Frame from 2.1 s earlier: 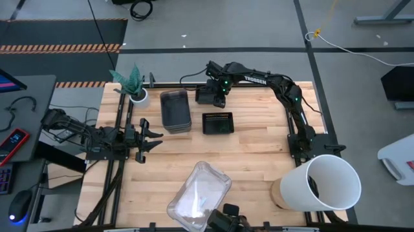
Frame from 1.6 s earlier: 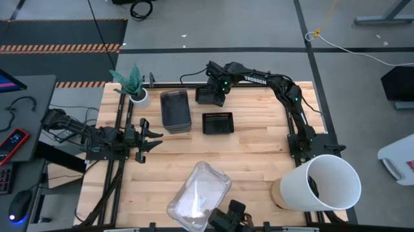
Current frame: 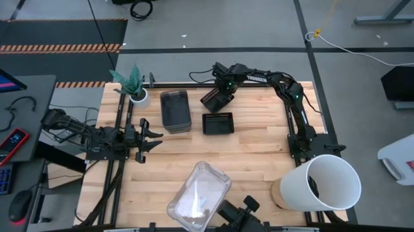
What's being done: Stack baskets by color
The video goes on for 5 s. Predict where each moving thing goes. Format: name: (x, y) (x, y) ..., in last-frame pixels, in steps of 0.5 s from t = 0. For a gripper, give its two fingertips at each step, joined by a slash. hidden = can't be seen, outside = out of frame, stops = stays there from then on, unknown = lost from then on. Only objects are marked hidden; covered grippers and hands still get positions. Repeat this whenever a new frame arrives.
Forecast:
small black basket: (217, 99) (222, 98) (221, 102) (220, 106) (219, 110) (217, 114) (218, 119) (219, 123) (219, 126) stops
robot's right gripper: (227, 95)/(228, 94) (233, 91)/(233, 91) (233, 95)/(233, 95) (229, 106)/(229, 106) (229, 112)/(229, 112) (232, 115)/(232, 115) (232, 123)/(233, 123) (233, 126)/(235, 126) (233, 120)/(238, 119) (232, 111)/(235, 109) (231, 108)/(232, 107)

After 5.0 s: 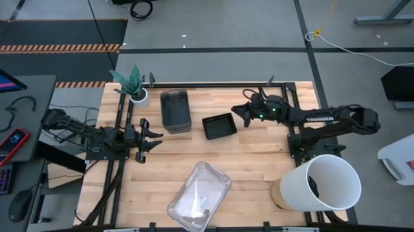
robot's right gripper: (231, 108)/(232, 107) (240, 114)/(240, 113) (245, 114)/(245, 114) stops

